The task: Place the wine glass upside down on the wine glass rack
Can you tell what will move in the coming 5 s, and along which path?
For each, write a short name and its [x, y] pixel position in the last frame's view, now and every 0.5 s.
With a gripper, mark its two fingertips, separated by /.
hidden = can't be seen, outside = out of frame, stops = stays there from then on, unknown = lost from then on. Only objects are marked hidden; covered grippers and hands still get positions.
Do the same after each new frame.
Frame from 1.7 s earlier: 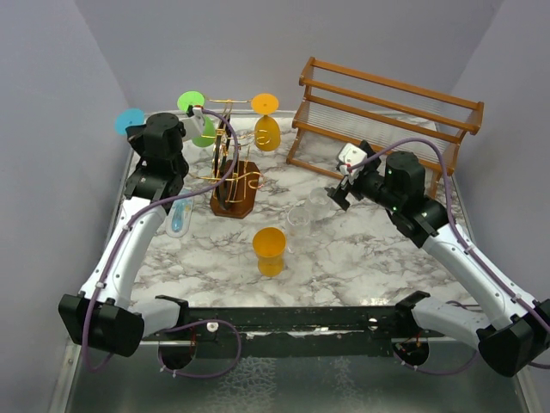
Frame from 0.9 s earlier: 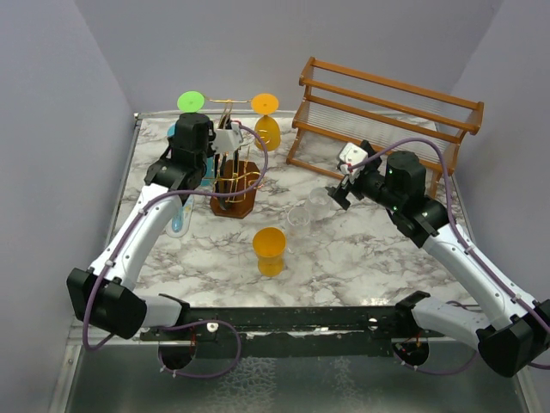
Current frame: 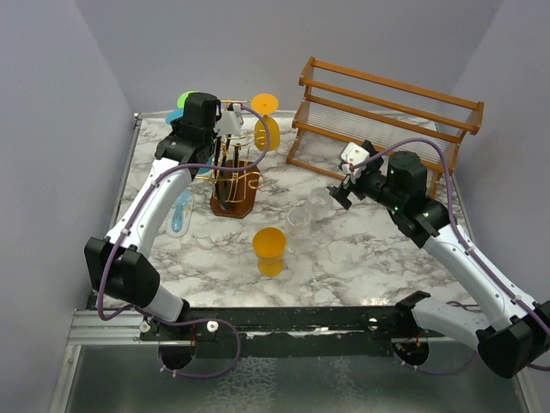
blue wine glass: [192, 147] [191, 149] [189, 151] [187, 153] stops
robot's left gripper: [178, 122]/[179, 123] [176, 127]/[177, 128] [174, 127]/[175, 128] [173, 130]/[173, 131] [175, 136]/[175, 137] [179, 139]/[181, 142] [185, 142]/[189, 151] [177, 131]/[193, 157] [162, 113]/[197, 135] [162, 110]/[199, 129] [164, 111]/[201, 130]
robot's right gripper: [327, 186]/[348, 156] [328, 186]/[349, 156] [329, 185]/[349, 156] [329, 185]/[350, 155] [329, 185]/[350, 156] [329, 185]/[350, 156] [329, 186]/[349, 156] [319, 200]/[328, 166] [288, 232]/[283, 197] [281, 267]/[269, 236] [275, 269]/[270, 260]

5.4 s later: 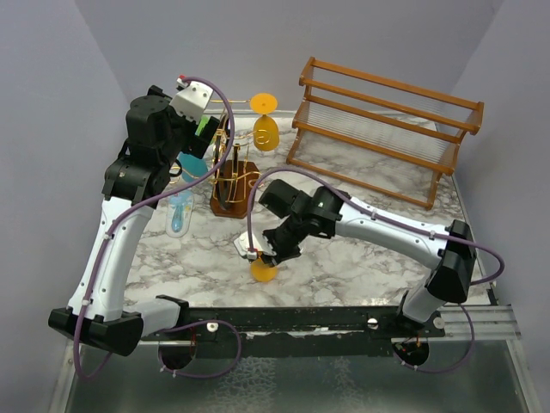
orange wine glass: [267, 255] [258, 236] [272, 156] [277, 137] [280, 123] [279, 120] [277, 123] [276, 118] [278, 132] [276, 155] [267, 161]
robot's left gripper: [165, 110]/[202, 130] [175, 110]/[212, 129] [199, 110]/[228, 119] [234, 118]/[247, 118] [246, 123]/[252, 122] [252, 123]/[253, 123] [249, 122]/[249, 122] [225, 104]/[225, 104] [243, 111]/[244, 112] [260, 134]/[260, 135] [253, 140]/[253, 141]
robot's right gripper: [269, 266]/[269, 265] [269, 253]/[268, 252] [281, 175]/[281, 173] [283, 141]/[284, 139] [284, 136]/[285, 134] [281, 136]/[281, 134] [275, 156]/[287, 127] [314, 156]/[337, 115] [348, 160]/[375, 134] [355, 167]/[382, 146] [355, 168]/[382, 148]

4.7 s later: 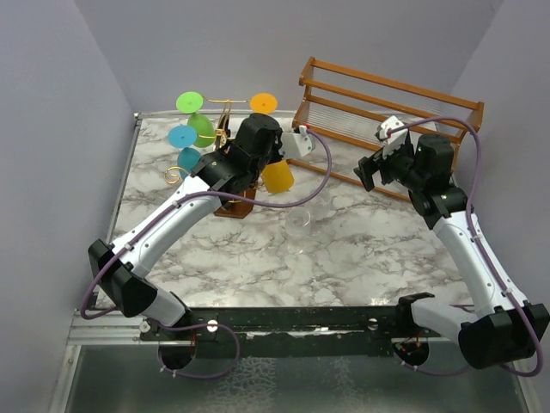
orange wine glass: [270, 163] [264, 159] [259, 155] [262, 150] [269, 150] [272, 153] [270, 159] [265, 159] stops
robot's left gripper: [258, 138]/[258, 139] [250, 138]/[250, 138] [250, 134]/[251, 135] [253, 129]/[254, 129] [258, 127]/[258, 128] [266, 131]/[266, 132] [263, 135]/[263, 136] [260, 140]/[262, 145] [260, 144]/[263, 152] [263, 139]/[273, 164] [240, 128]/[262, 160]
robot's right gripper: [355, 168]/[382, 148] [356, 168]/[382, 148] [355, 168]/[382, 148] [356, 168]/[382, 148] [356, 168]/[382, 147] [356, 168]/[383, 147] [356, 168]/[383, 147] [357, 168]/[383, 147] [356, 169]/[383, 148] [350, 172]/[371, 147] [328, 183]/[340, 161]

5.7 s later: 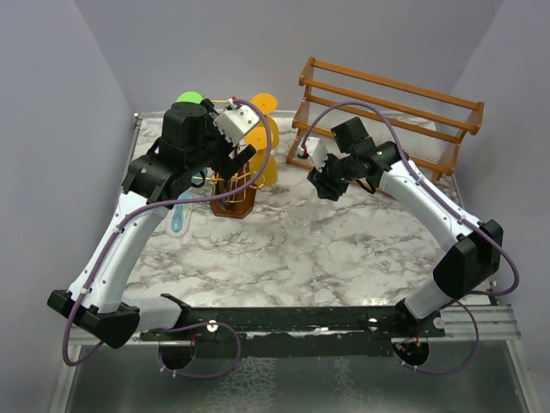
clear wine glass: [318, 209] [319, 208] [323, 207] [332, 186] [328, 138] [318, 118] [312, 118] [309, 120] [307, 120] [297, 125] [277, 133]
robot's left gripper: [213, 127]/[240, 156] [213, 127]/[240, 156] [213, 126]/[240, 155] [203, 118]/[234, 142] [212, 119]/[242, 135] [242, 118]/[264, 127] [262, 123]/[275, 126] [270, 127]/[275, 128] [274, 128]/[275, 128] [263, 128]/[264, 128] [232, 112]/[233, 112]
robot's right gripper: [319, 195]/[324, 185] [321, 193]/[323, 190] [327, 188]/[328, 187] [344, 168]/[344, 167] [344, 125]/[345, 123] [339, 100]/[340, 98] [334, 100]/[335, 99] [332, 103]/[333, 101] [331, 104]/[332, 103] [328, 115]/[344, 93] [327, 138]/[353, 106]

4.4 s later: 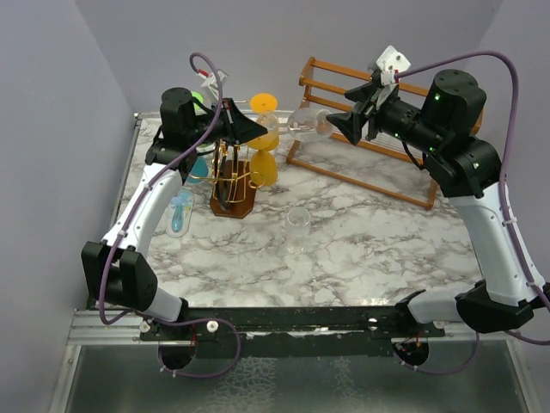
clear wine glass: [300, 125] [283, 125] [249, 171] [215, 194] [193, 204] [190, 196] [183, 192] [179, 192] [178, 193] [185, 197] [184, 200]
robot's left gripper: [265, 128]/[266, 128] [235, 112]/[236, 112] [208, 138]/[209, 139] [183, 171]/[183, 173] [169, 174]/[169, 175] [172, 164]/[172, 165] [165, 162]/[166, 164] [160, 165]/[160, 166] [159, 167]/[159, 168] [164, 168]/[165, 169] [171, 172]/[172, 175]
robot's right gripper: [327, 115]/[343, 94] [328, 134]/[355, 102] [320, 160]/[342, 131] [319, 176]/[340, 148] stops

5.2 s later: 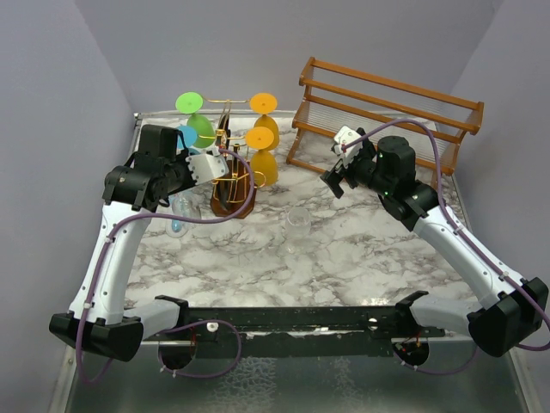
clear wine glass: [181, 200] [179, 199] [178, 198] [179, 194] [178, 189] [177, 189] [177, 191] [177, 191] stops
robot's left gripper: [174, 173]/[176, 178] [179, 176]/[182, 185] [182, 166]/[188, 180] [168, 151]/[185, 165] [154, 156]/[175, 164] [153, 162]/[172, 167] [161, 169]/[177, 172] [162, 172]/[178, 176] [163, 174]/[179, 178] [161, 172]/[179, 177] [142, 147]/[168, 155]
robot's right gripper: [321, 176]/[343, 147] [321, 176]/[342, 147] [313, 187]/[323, 155] [310, 205]/[316, 173] [312, 209]/[317, 178] [312, 213]/[317, 182] [311, 213]/[317, 182] [311, 212]/[317, 181] [311, 212]/[317, 181] [311, 213]/[316, 182] [303, 213]/[307, 184]

